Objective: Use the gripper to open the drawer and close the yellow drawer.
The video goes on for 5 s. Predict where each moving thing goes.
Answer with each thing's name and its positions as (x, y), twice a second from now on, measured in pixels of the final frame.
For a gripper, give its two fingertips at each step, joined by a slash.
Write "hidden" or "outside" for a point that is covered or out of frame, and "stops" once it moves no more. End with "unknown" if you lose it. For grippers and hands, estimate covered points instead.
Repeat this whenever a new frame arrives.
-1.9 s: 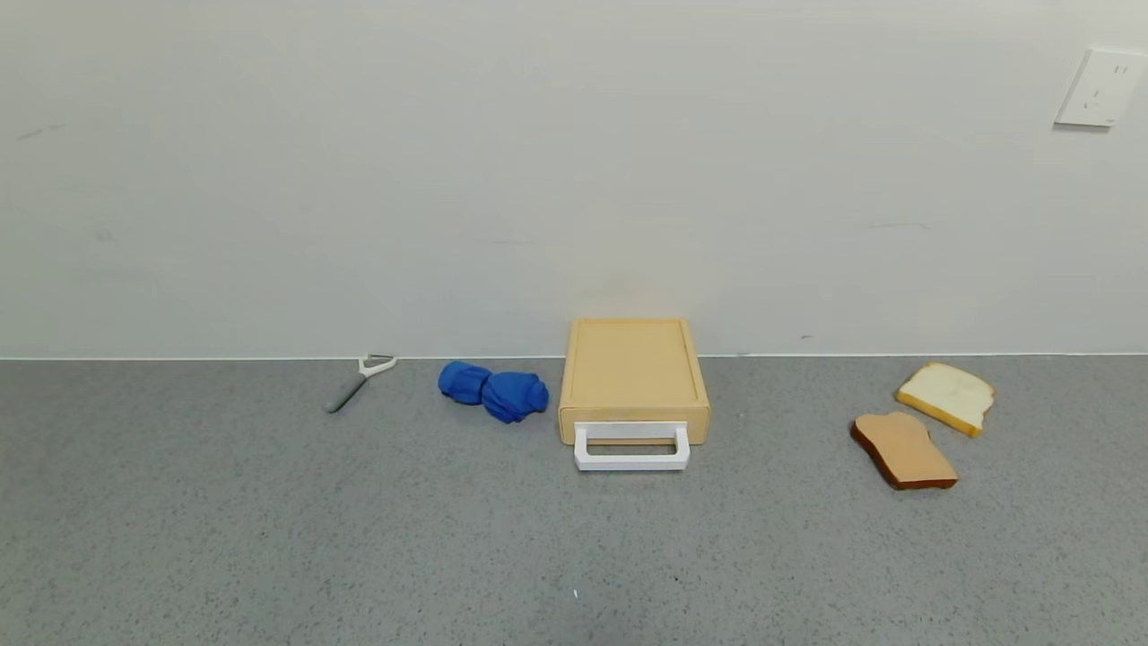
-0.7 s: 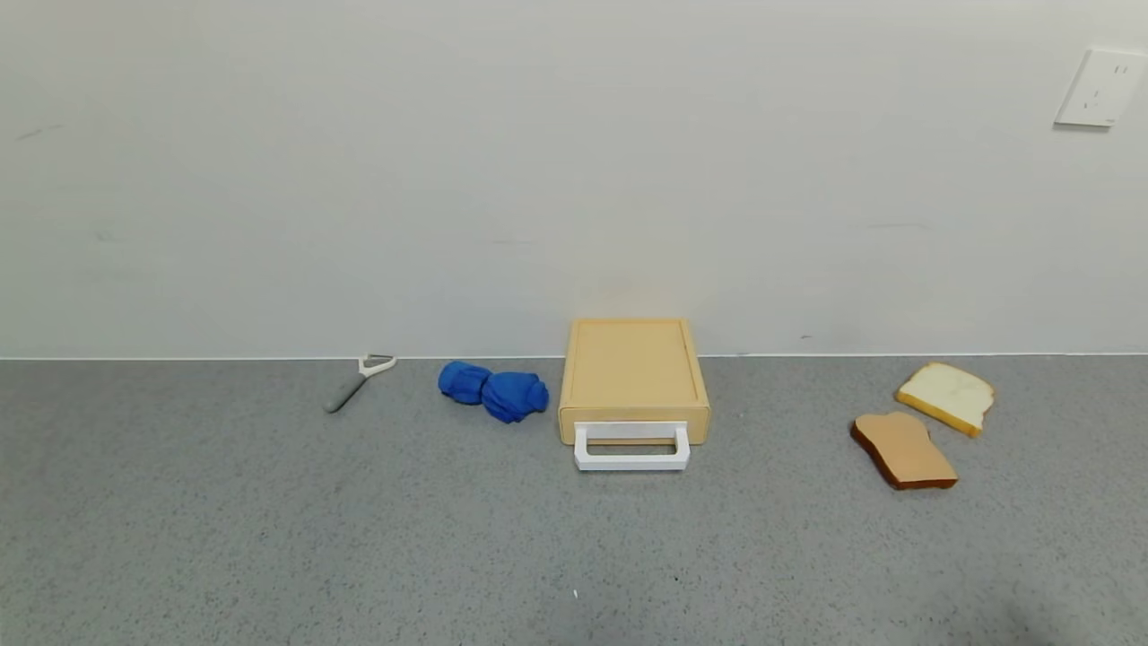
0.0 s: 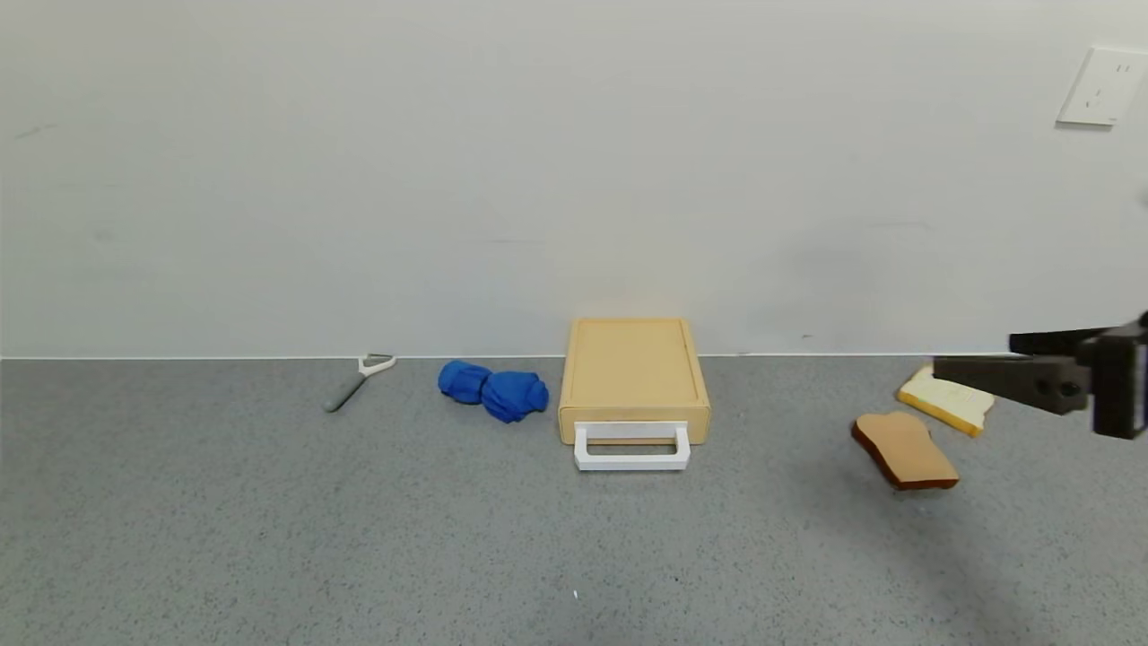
yellow drawer with white handle: (633, 391) (633, 391) (633, 391) (633, 391) (633, 391) (633, 391) (633, 391) (633, 391) (633, 400) (633, 411) (633, 423)
robot's right gripper: (934, 372)/(1006, 350) (750, 367)/(813, 344) (648, 395)/(707, 369) (611, 435)/(668, 406) (616, 478)/(662, 434) (605, 480)/(651, 437) (599, 482)/(644, 440) (598, 493)/(644, 452) (598, 508)/(646, 467) (613, 533)/(662, 489) (606, 546)/(660, 503)

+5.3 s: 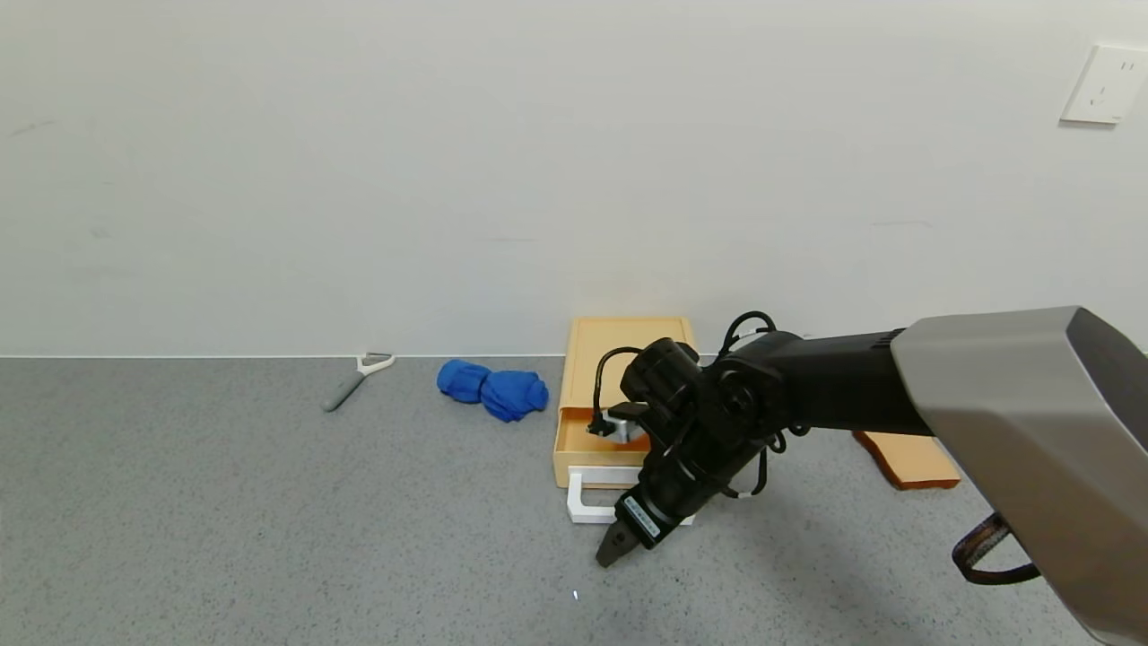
yellow drawer with white handle: (633, 431) (635, 459) (636, 480) (637, 495) stops
robot's right gripper: (603, 562)/(660, 517) (604, 606)/(666, 555) (605, 638)/(671, 580) outside/(674, 602) outside/(673, 587) (653, 611)/(728, 538) (780, 534)/(855, 480) (819, 479)/(902, 447) (843, 488)/(924, 456) (817, 492)/(904, 470) (740, 526)/(839, 513)

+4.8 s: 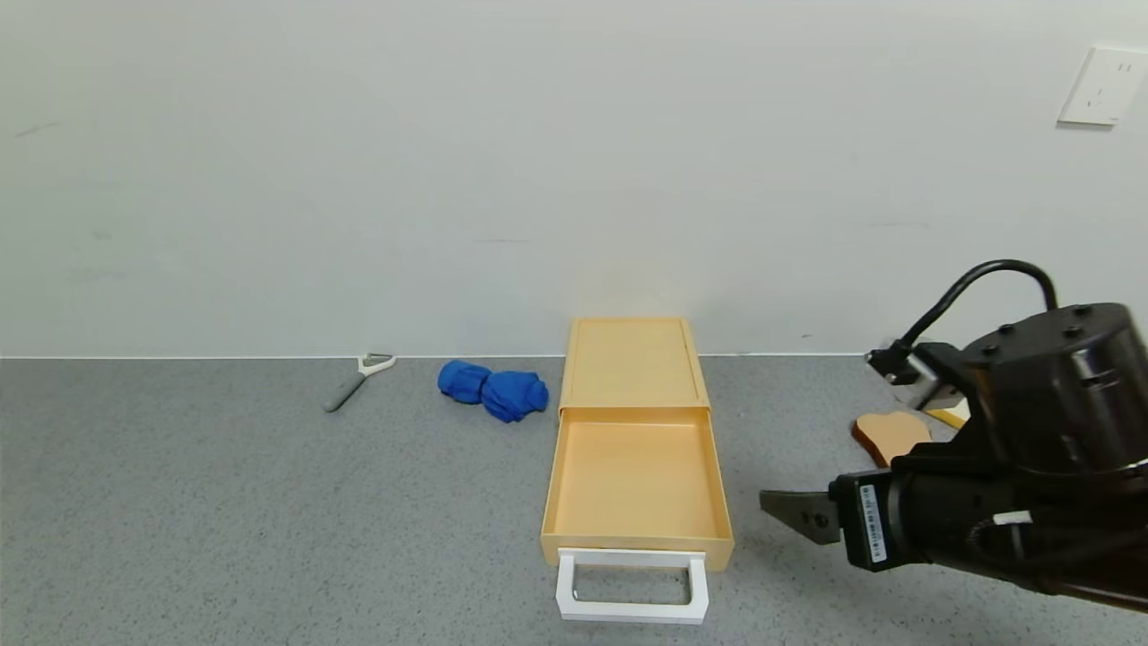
yellow drawer with white handle: (637, 501) (637, 501) (637, 501) (637, 501) (637, 501) (637, 501) (637, 501) (638, 497) (641, 487) (642, 478) (642, 472)
robot's right gripper: (768, 503)/(863, 487) (704, 568)/(803, 553) (665, 593)/(764, 577) (637, 584)/(735, 571) (625, 587)/(721, 575) (597, 584)/(692, 572) (582, 572)/(676, 560) (586, 558)/(678, 544) (589, 538)/(678, 526) (585, 523)/(671, 512) (576, 521)/(662, 511)

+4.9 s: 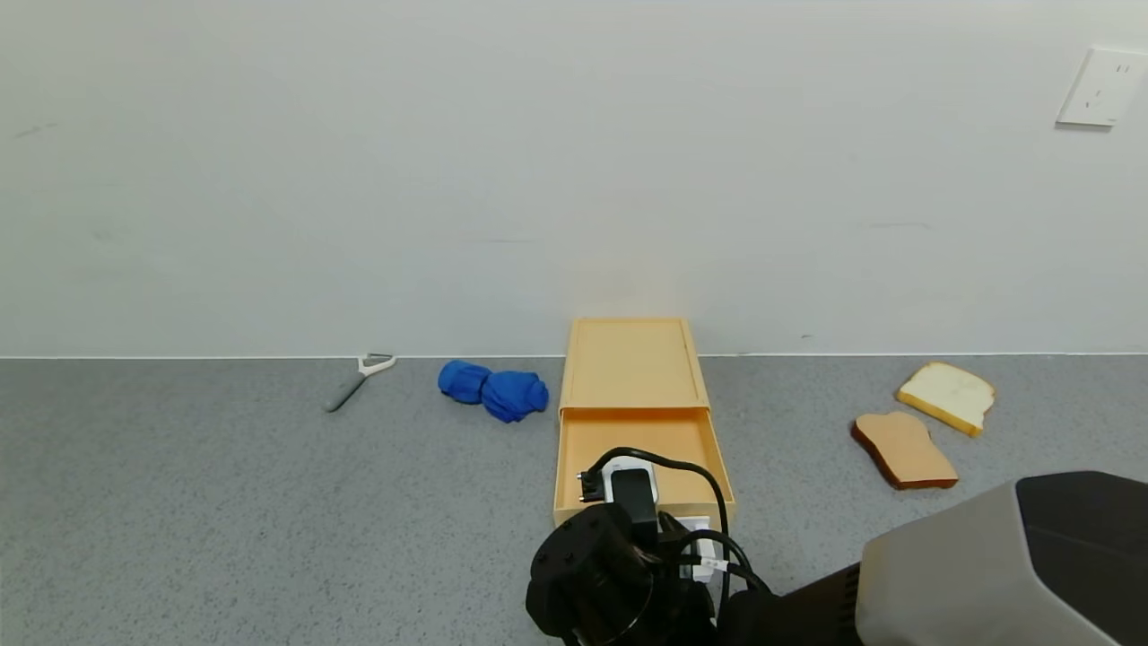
yellow drawer with white handle: (642, 474) (642, 469) (640, 463) (639, 454) (638, 441) (636, 427) (635, 413) (635, 401) stops
robot's right gripper: (577, 523)/(664, 513) (575, 512)/(661, 504) (576, 502)/(661, 497) (570, 494)/(654, 490) (573, 477)/(654, 473) (570, 462)/(649, 458) (571, 445)/(646, 440) (569, 431)/(642, 424) (568, 428)/(640, 422) (574, 418)/(645, 413) (573, 419)/(643, 413)

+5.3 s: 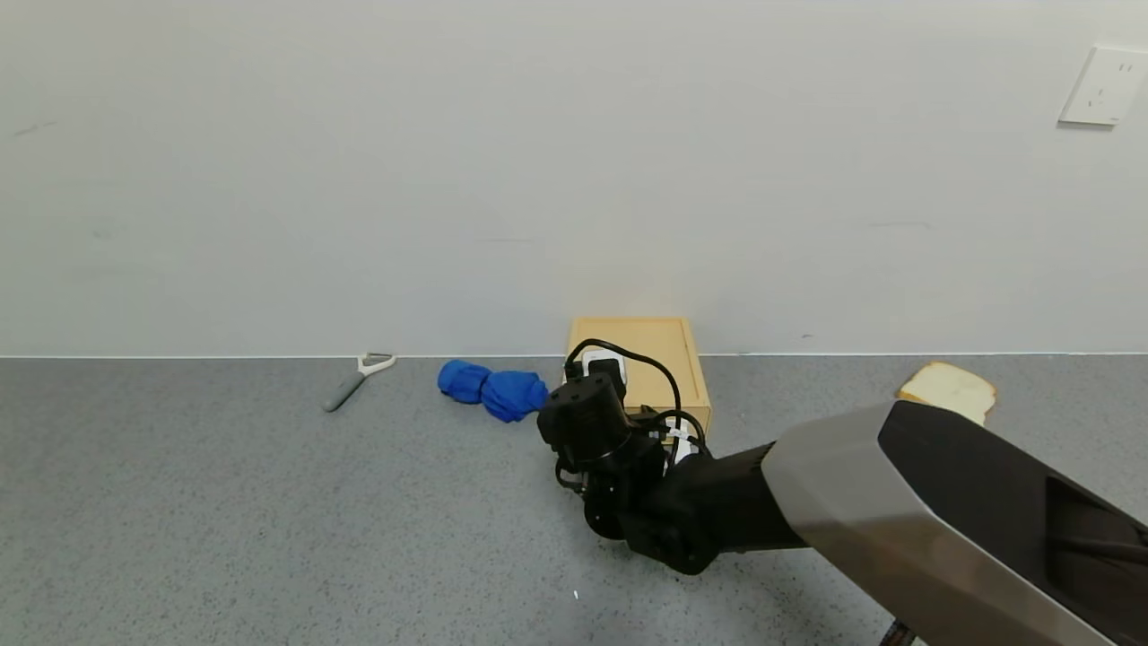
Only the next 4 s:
robot's right gripper: (570, 416)/(643, 408) (570, 409)/(652, 391) (624, 399)/(715, 362) (783, 413)/(877, 368) (977, 461)/(1087, 426) outside outside outside outside

